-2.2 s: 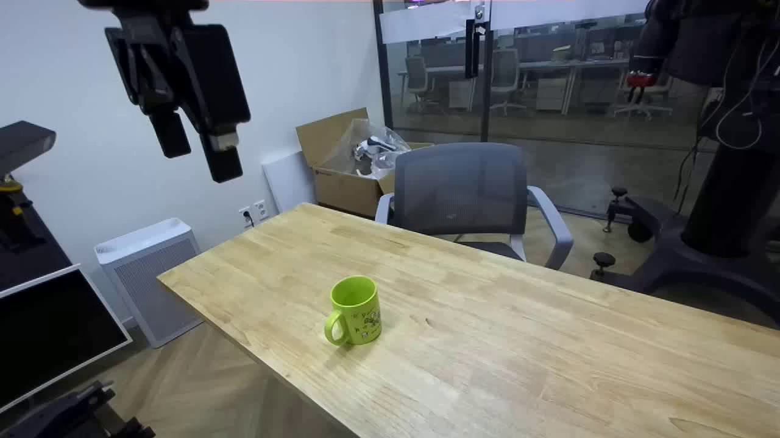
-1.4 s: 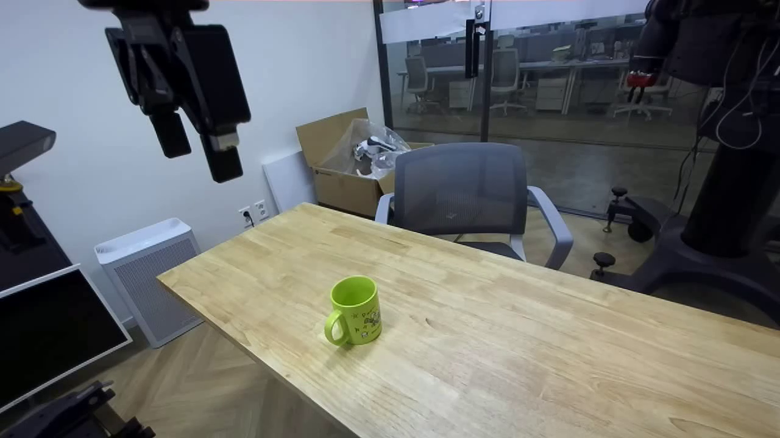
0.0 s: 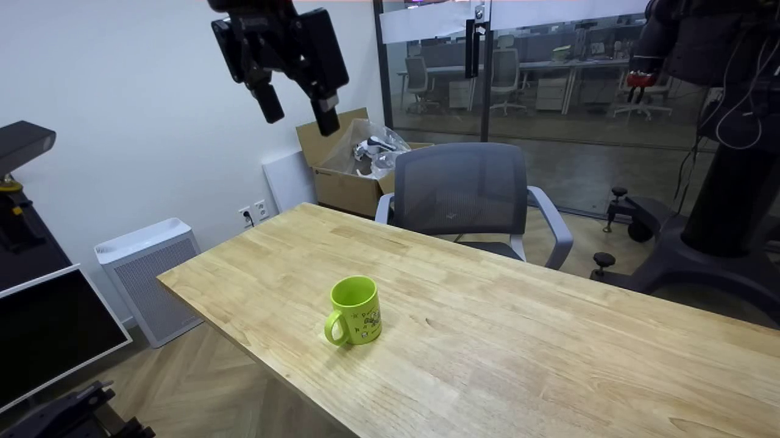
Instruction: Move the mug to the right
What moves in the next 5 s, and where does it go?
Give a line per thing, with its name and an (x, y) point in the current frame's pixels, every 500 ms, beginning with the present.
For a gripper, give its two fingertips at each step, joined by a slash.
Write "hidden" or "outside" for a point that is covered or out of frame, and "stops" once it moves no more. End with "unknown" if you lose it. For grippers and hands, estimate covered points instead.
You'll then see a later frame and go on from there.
gripper: (332, 129)/(281, 119) (367, 169)/(320, 157) (387, 197)/(343, 185) (384, 229)/(343, 217) (384, 249)/(345, 235) (384, 248)/(345, 234) (382, 285)/(344, 268) (381, 322)/(344, 302) (386, 320)/(349, 302) (373, 330)/(352, 319) (361, 324)/(357, 322)

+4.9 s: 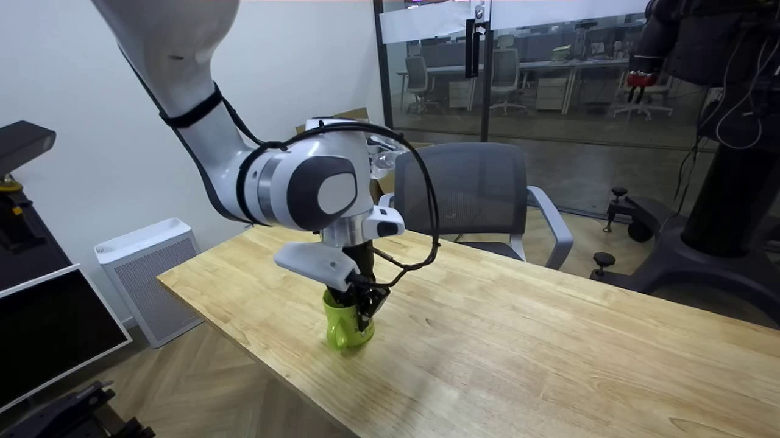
green mug: (349, 316) (343, 306) (356, 302) (370, 299) (401, 310) (444, 334) (471, 360) (493, 385) (497, 402) stops
gripper: (363, 326)/(356, 323) (360, 313)/(357, 312) (362, 291)/(358, 289) (376, 295)/(373, 294) (423, 316)/(419, 314) (471, 346)/(466, 343) (504, 374)/(498, 370) (527, 404)/(520, 400) (531, 426)/(525, 421) (527, 430)/(520, 425) (521, 425)/(515, 420)

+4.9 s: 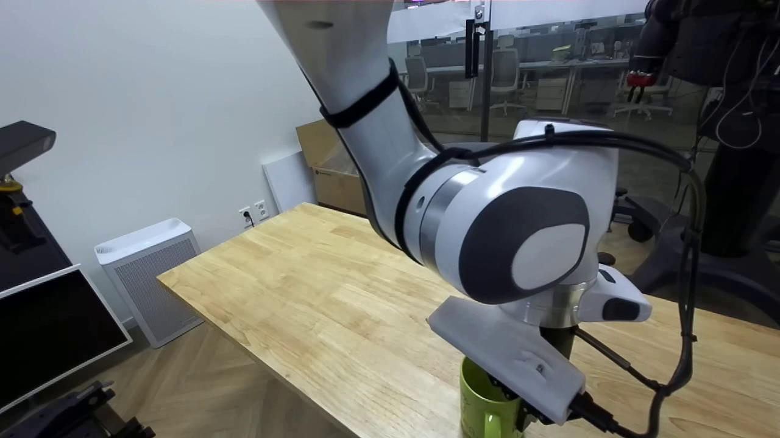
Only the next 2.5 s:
gripper: (523, 425)/(517, 420) (520, 430)/(514, 424) (530, 436)/(503, 413) (540, 396)/(483, 359) (513, 288)/(455, 267) unknown

